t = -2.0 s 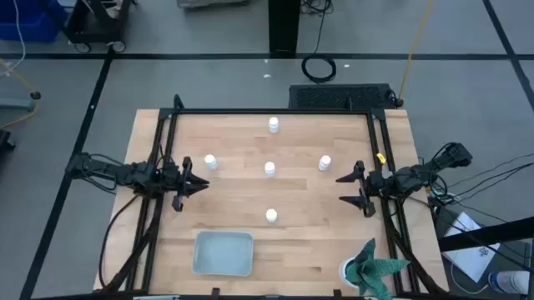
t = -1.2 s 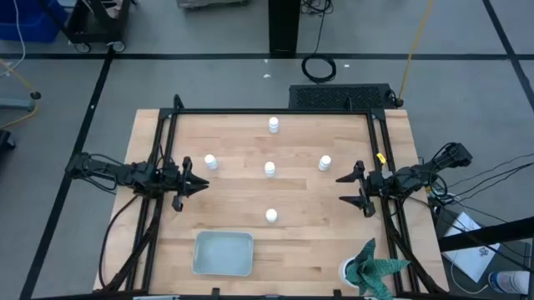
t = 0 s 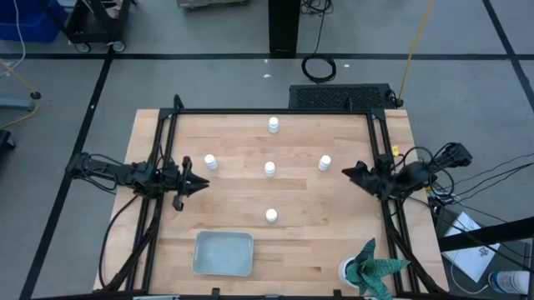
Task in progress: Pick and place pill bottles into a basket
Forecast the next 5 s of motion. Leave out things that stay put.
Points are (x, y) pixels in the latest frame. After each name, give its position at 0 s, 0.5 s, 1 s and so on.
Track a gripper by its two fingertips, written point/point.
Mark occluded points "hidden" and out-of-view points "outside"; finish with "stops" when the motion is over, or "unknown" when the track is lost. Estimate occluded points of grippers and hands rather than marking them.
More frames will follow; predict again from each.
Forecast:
robot's right gripper: (349, 179)/(341, 173) (356, 148)/(353, 146) (357, 140)/(354, 137) (318, 155)/(320, 147) (273, 198)/(274, 183) (266, 228)/(266, 212) (262, 222)/(265, 207) (267, 222)/(270, 207) stops

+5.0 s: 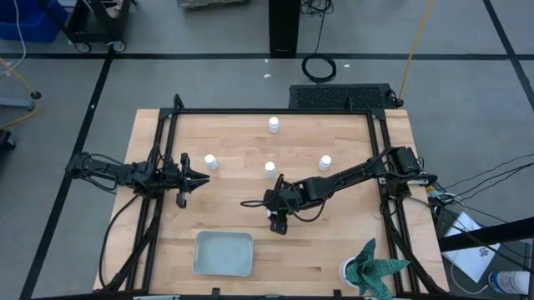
white pill bottle: (272, 214) (268, 211) (255, 203) (239, 198) (224, 206) (234, 232) hidden hidden hidden hidden hidden
robot's right gripper: (267, 218)/(270, 208) (265, 216)/(268, 209) (251, 199)/(254, 192) (243, 192)/(245, 186) (225, 206)/(228, 197) (232, 239)/(231, 229) (240, 249)/(238, 239) (241, 252)/(239, 242) (240, 254)/(238, 243) (237, 256)/(233, 242) (227, 226)/(228, 213)

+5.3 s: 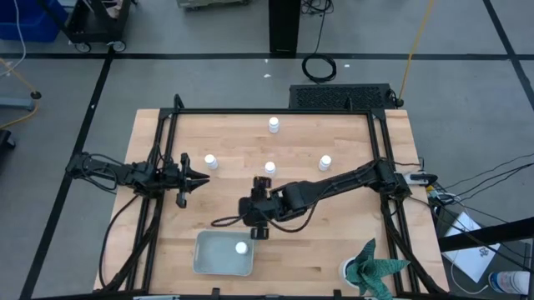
robot's right gripper: (247, 213)/(248, 200) (267, 187)/(272, 177) (312, 171)/(324, 164) (316, 160)/(330, 155) (317, 158)/(331, 153) (317, 163)/(331, 158) (317, 163)/(329, 159) (320, 164)/(329, 161) (316, 165)/(322, 163) (309, 164)/(319, 160) (308, 160)/(317, 157)

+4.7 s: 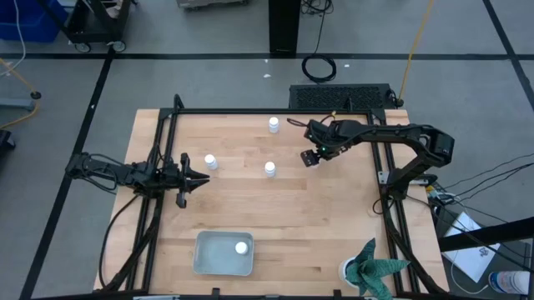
white pill bottle: (315, 161) (315, 161) (315, 160) (311, 157) (308, 157) (306, 158) (287, 158) (266, 165) (254, 201) (242, 237) (238, 261)
robot's right gripper: (309, 161)/(320, 158) (309, 162)/(318, 160) (308, 163)/(313, 161) (300, 159)/(310, 156) (298, 157)/(308, 153) (298, 158)/(306, 155) (282, 159)/(288, 157) (269, 158)/(271, 157) (272, 193)/(271, 187) (254, 249)/(252, 238) (239, 266)/(238, 256)

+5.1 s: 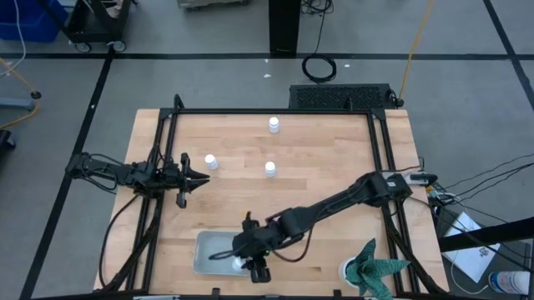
robot's right gripper: (242, 268)/(240, 258) (245, 262)/(244, 251) (245, 261)/(243, 251) (246, 263)/(245, 253) (246, 266)/(244, 254) (246, 267)/(243, 254) (246, 267)/(243, 254) (244, 257)/(241, 247) (258, 220)/(258, 220) (317, 185)/(317, 185) (338, 176)/(338, 176)

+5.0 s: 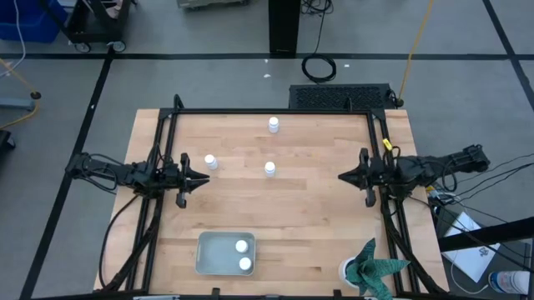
robot's left gripper: (209, 177)/(209, 181) (209, 177)/(209, 181) (209, 177)/(209, 181) (209, 173)/(208, 177) (162, 139)/(159, 141) (167, 122)/(165, 124) (177, 113)/(185, 118) (194, 134)/(208, 137) (200, 139)/(212, 146) (202, 149)/(213, 156) (204, 154)/(215, 160)

